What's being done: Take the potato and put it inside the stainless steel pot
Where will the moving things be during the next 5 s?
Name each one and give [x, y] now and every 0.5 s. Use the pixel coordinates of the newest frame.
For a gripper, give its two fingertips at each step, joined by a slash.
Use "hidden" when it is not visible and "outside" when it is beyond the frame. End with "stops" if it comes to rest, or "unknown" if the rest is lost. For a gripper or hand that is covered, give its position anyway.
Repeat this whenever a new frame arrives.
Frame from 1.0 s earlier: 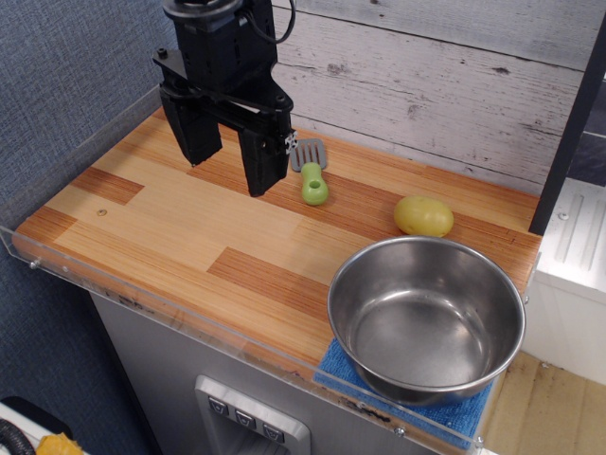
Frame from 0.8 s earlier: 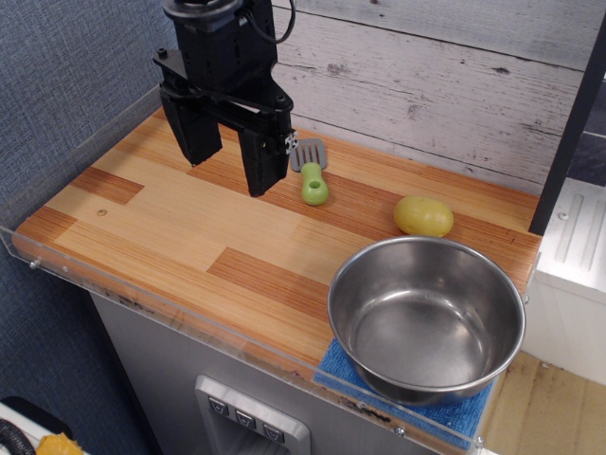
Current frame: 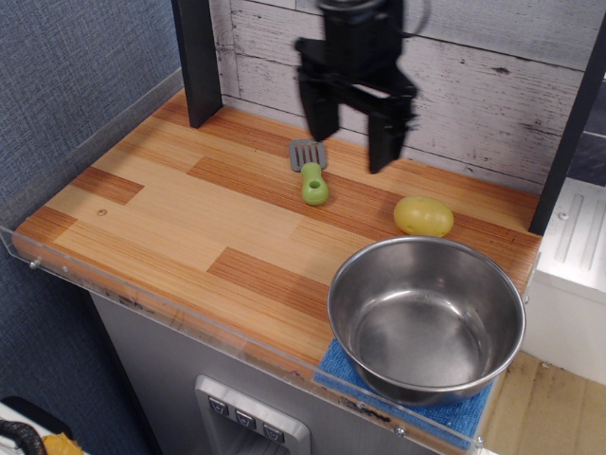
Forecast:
yellow potato: [423, 217] [423, 217] [423, 217] [423, 217] [418, 217] [404, 188] [409, 159] [411, 248] [397, 307] [396, 331] [388, 334]
black robot gripper: [321, 138]/[377, 172] [359, 162]/[416, 196] [381, 204]/[438, 237] [385, 212]/[445, 243] [383, 218]/[438, 244] [368, 186]/[426, 215] [368, 156]/[436, 196] [370, 243]/[435, 284] [357, 299]/[414, 342] [359, 277]/[420, 333] [311, 191]/[375, 243]

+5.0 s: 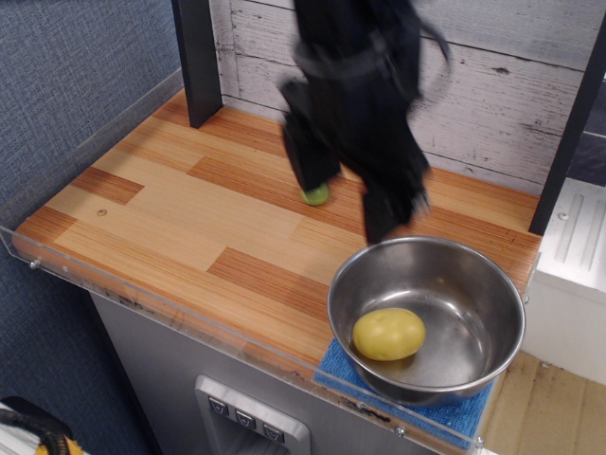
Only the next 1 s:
black robot gripper: [311, 191]/[375, 243] [247, 166]/[315, 203] [204, 158]/[272, 188]

